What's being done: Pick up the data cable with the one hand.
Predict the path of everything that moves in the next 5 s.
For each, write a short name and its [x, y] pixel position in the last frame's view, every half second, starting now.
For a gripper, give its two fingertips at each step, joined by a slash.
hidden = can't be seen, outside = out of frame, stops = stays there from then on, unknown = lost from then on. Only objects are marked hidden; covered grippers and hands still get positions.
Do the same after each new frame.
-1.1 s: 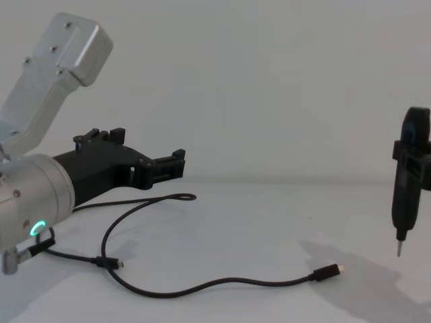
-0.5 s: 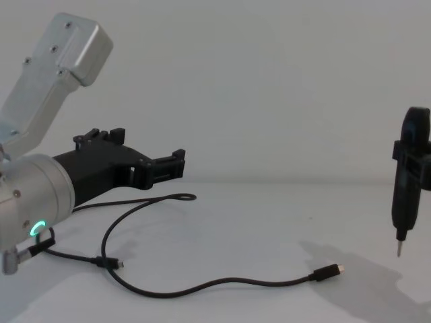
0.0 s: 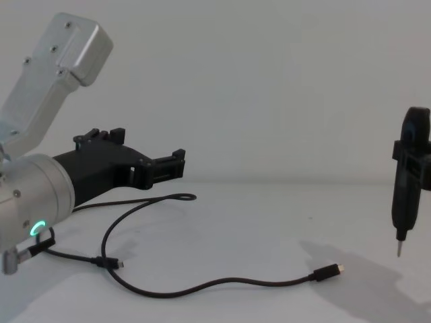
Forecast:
left gripper: [181, 155]/[119, 135] [188, 157]/[128, 135] [198, 166]/[144, 140] [194, 181]/[152, 151] [201, 211]/[172, 178] [217, 247]/[193, 212] [232, 263]/[208, 226] [242, 279]/[217, 239] [250, 288]/[225, 247] [255, 295]/[229, 253] [255, 298]/[230, 256]

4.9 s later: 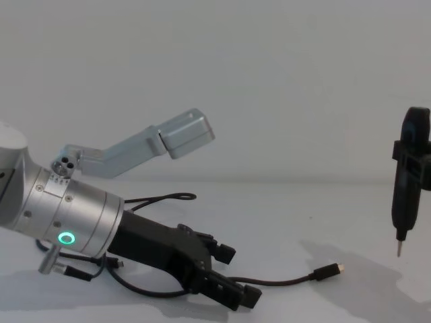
black data cable: [168, 252] [168, 252] [168, 252] [165, 252] [164, 252] [167, 242] [170, 231] [171, 229] stops
dark electric screwdriver: [409, 175] [409, 175] [409, 175] [409, 175] [409, 175] [408, 141] [398, 107] [385, 106] [378, 110] [376, 116] [376, 119]
left gripper: [255, 297]/[230, 255] [255, 301]/[230, 259] [250, 292]/[235, 267] [241, 284]/[237, 273] [239, 282]/[238, 275] [244, 260]/[243, 253] [246, 239]/[244, 232] [246, 233]/[245, 226] [246, 230]/[245, 223] stops
right gripper: [398, 151]/[415, 148] [398, 151]/[415, 148] [398, 151]/[415, 148] [398, 151]/[415, 148] [398, 151]/[415, 148] [397, 116]/[415, 114] [390, 80]/[408, 79] [379, 78]/[397, 76] [372, 82]/[390, 81] [370, 88]/[388, 86] [369, 91]/[388, 90]

